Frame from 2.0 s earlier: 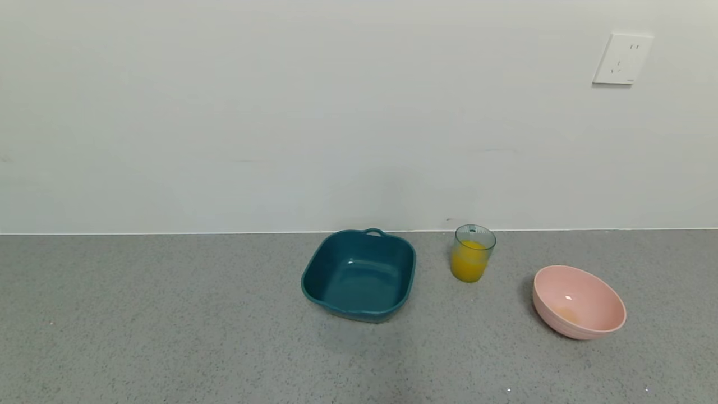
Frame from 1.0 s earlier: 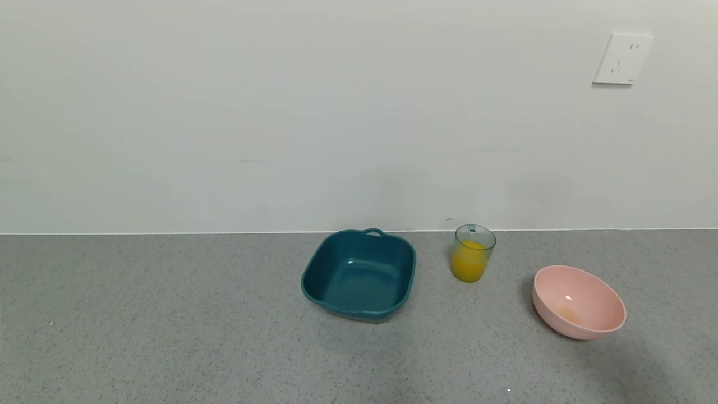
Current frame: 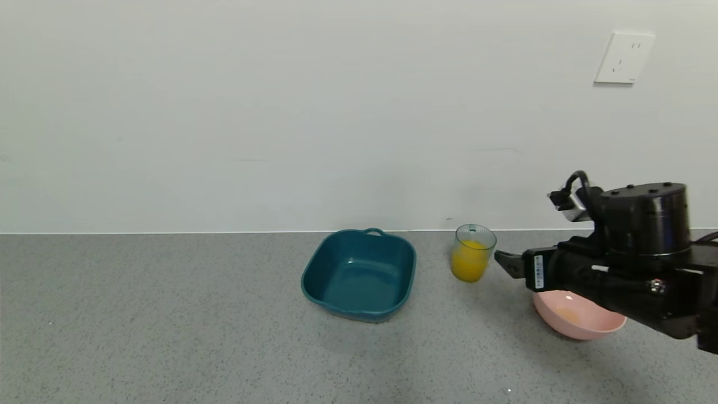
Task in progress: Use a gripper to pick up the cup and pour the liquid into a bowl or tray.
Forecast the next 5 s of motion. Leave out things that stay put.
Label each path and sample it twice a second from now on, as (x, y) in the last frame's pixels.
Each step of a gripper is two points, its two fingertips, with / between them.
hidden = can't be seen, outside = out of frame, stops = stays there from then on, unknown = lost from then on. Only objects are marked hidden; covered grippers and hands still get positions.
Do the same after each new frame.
robot's right gripper: (501, 255)/(556, 250) (471, 269)/(519, 266) (460, 271)/(504, 271) (452, 265)/(495, 267) (449, 259)/(491, 262) (449, 255)/(490, 259) (449, 255)/(489, 259) (450, 250)/(490, 255) (454, 249)/(486, 252) stops

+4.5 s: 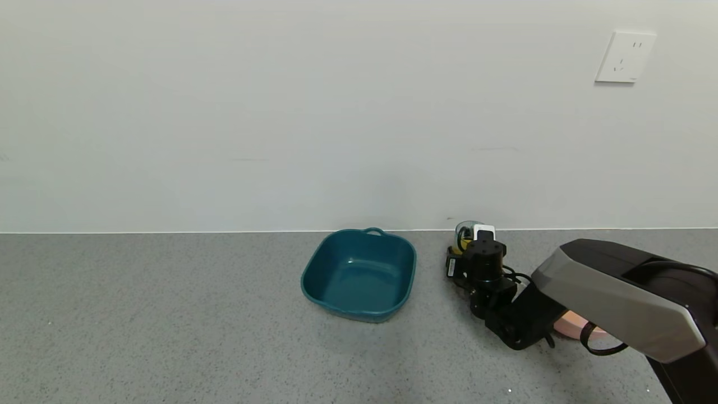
translucent glass cup: (469, 249) (469, 248) (468, 236) (465, 223) (457, 218) (451, 219) (440, 220) (429, 221) (424, 222) stops
robot's right gripper: (454, 249)/(485, 252) (454, 248)/(485, 251) (453, 237)/(485, 238) (450, 224)/(484, 221) (441, 225)/(474, 215) (437, 228)/(470, 214) (429, 232)/(459, 214) (418, 235)/(446, 212) (418, 237)/(442, 212) (419, 238)/(438, 209) (419, 239)/(435, 208)

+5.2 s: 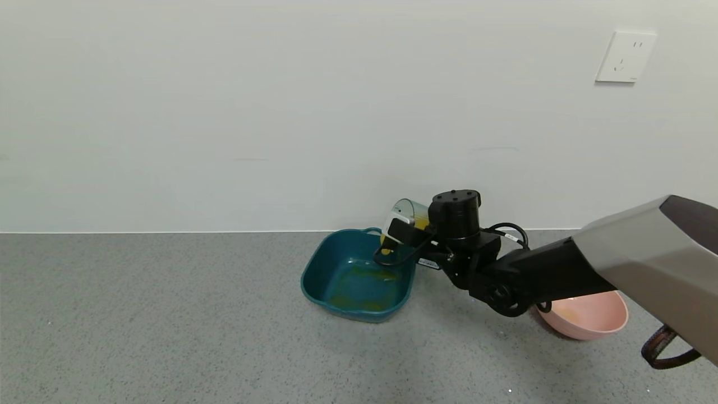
translucent glass cup: (420, 224) (415, 219) (411, 218) (405, 220) (400, 222) (397, 223) (395, 223) (396, 222) (398, 219) (410, 218) (435, 214)
robot's right gripper: (420, 239)/(435, 207) (421, 232)/(432, 199) (420, 227)/(426, 194) (416, 231)/(417, 198) (414, 232)/(409, 198) (418, 228)/(406, 197) (416, 229)/(403, 198) (417, 228)/(404, 197) (417, 224)/(406, 191) (417, 233)/(421, 198) (435, 232)/(459, 203)

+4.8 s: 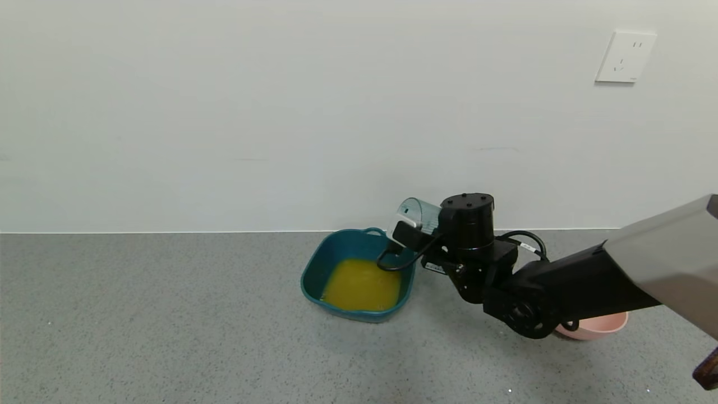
translucent glass cup: (424, 222) (448, 208) (459, 210) (463, 221) (463, 229) (463, 238) (463, 243) stops
robot's right gripper: (428, 240)/(444, 207) (437, 219)/(472, 201) (441, 218)/(480, 217) (446, 225)/(484, 227) (451, 232)/(485, 235) (448, 240)/(480, 243) (447, 245)/(478, 248) (444, 247)/(479, 249) (442, 248)/(480, 250) (441, 247)/(482, 249) (446, 248)/(491, 247)

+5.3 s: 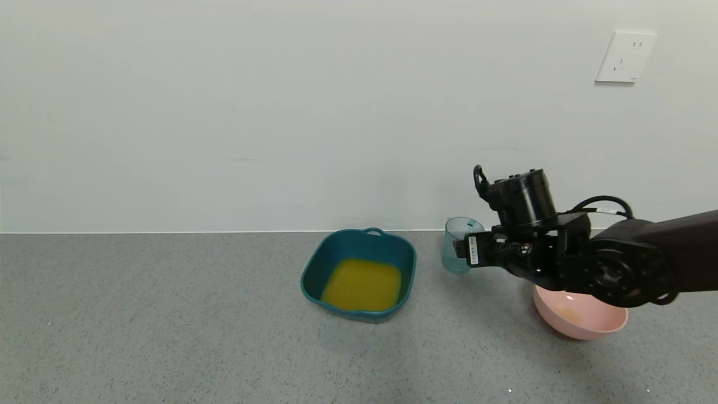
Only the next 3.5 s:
robot's right gripper: (458, 243)/(510, 239) (489, 273)/(553, 259) (592, 299)/(664, 276) outside outside outside outside outside

